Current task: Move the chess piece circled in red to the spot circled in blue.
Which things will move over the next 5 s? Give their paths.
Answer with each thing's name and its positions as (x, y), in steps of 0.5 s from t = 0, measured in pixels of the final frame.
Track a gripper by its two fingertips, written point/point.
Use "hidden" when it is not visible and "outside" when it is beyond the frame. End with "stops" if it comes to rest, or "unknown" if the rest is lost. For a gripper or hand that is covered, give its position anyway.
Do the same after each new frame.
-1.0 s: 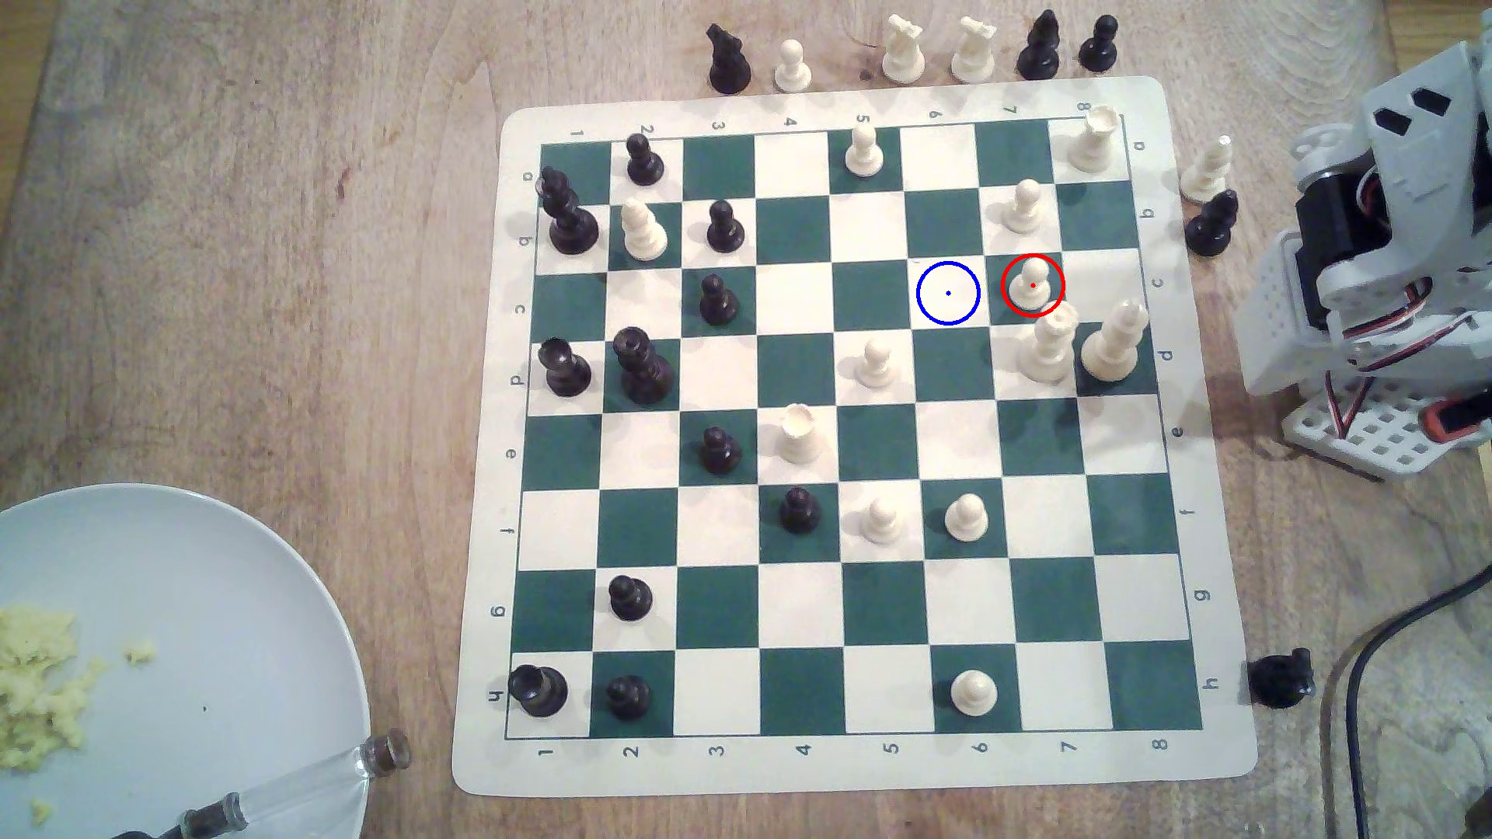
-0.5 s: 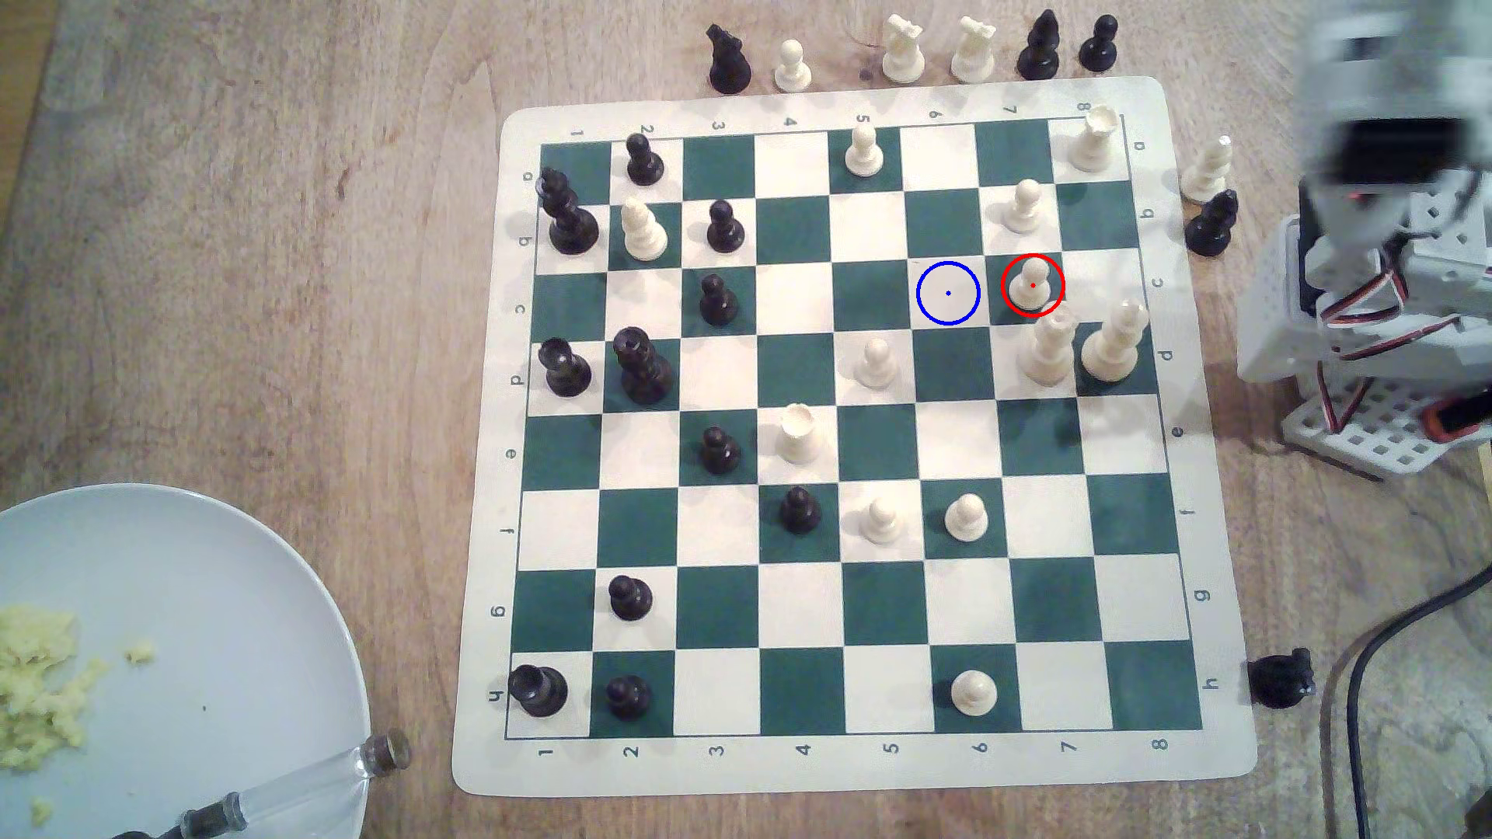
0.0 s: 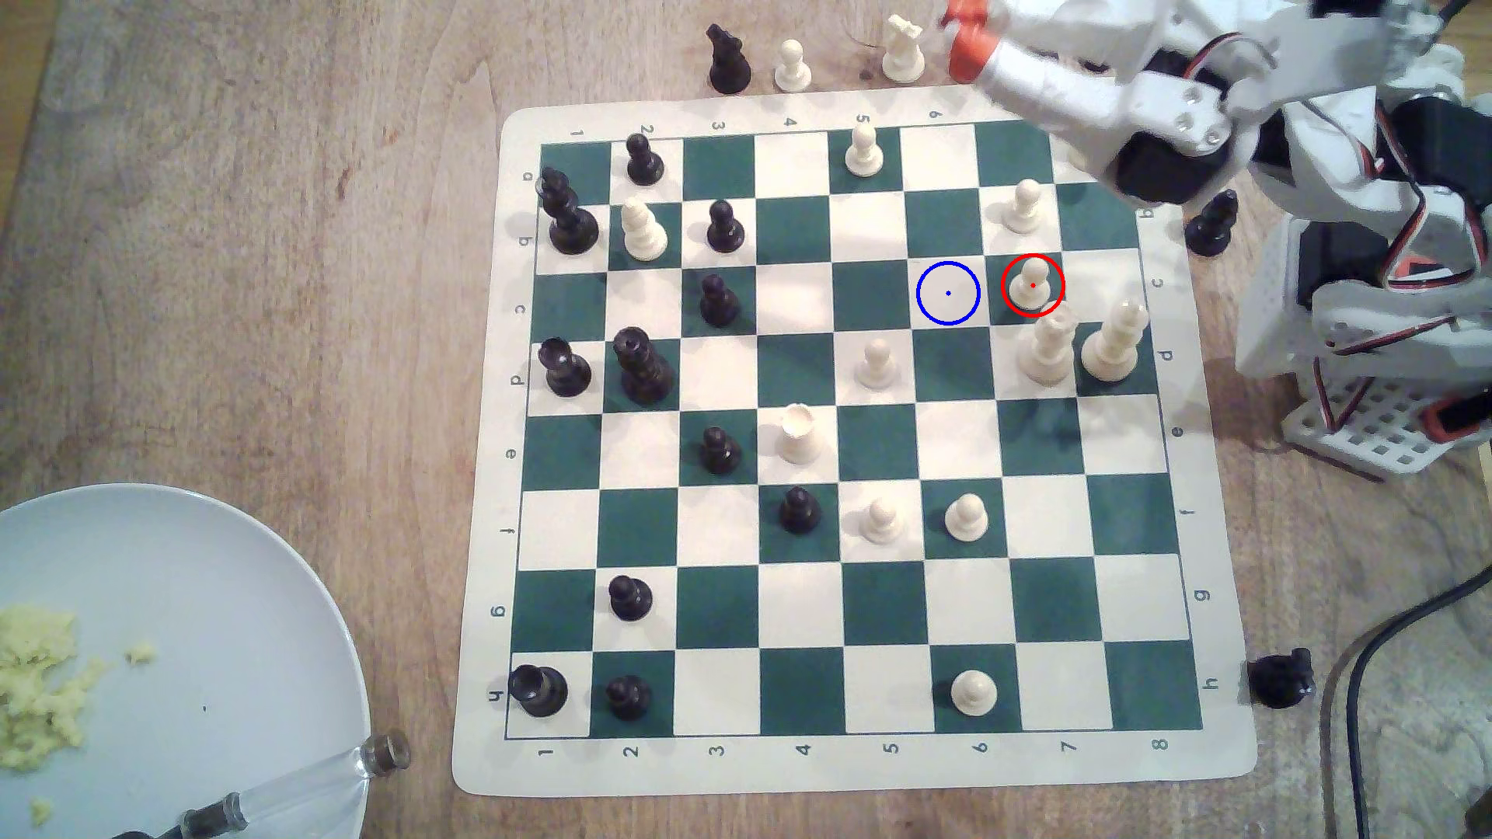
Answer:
gripper: (911, 90)/(911, 90) (963, 186)/(963, 185) (1020, 242)/(1021, 240) (1034, 269)/(1048, 246) (1027, 291)/(1042, 265) (1032, 294)/(1048, 267) (1026, 301)/(1041, 274) (1025, 301)/(1036, 281) (1026, 300)/(1029, 295) (1028, 303)/(1043, 276) (1014, 301)/(1029, 273)

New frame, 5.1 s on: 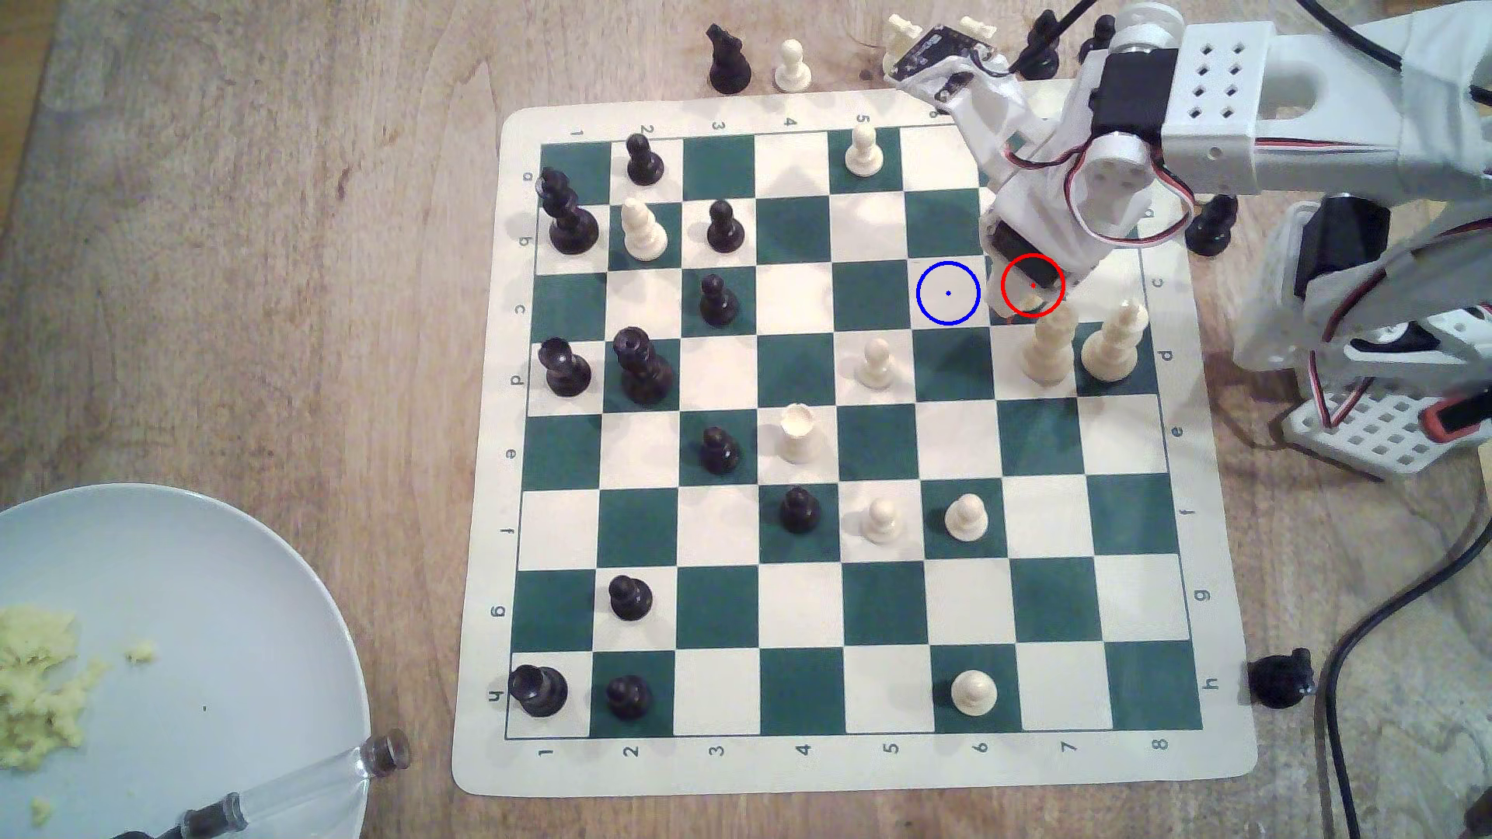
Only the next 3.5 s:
white pawn: (1028, 284) (1026, 282) (1028, 275) (999, 269) (962, 277) (947, 289) hidden hidden
gripper: (1011, 300)/(1027, 272) (1011, 296)/(1017, 283) (1006, 286)/(1012, 276) (996, 262)/(1002, 250) (946, 299)/(950, 287) (934, 301)/(938, 289) (935, 285)/(951, 243) (897, 307)/(902, 275)

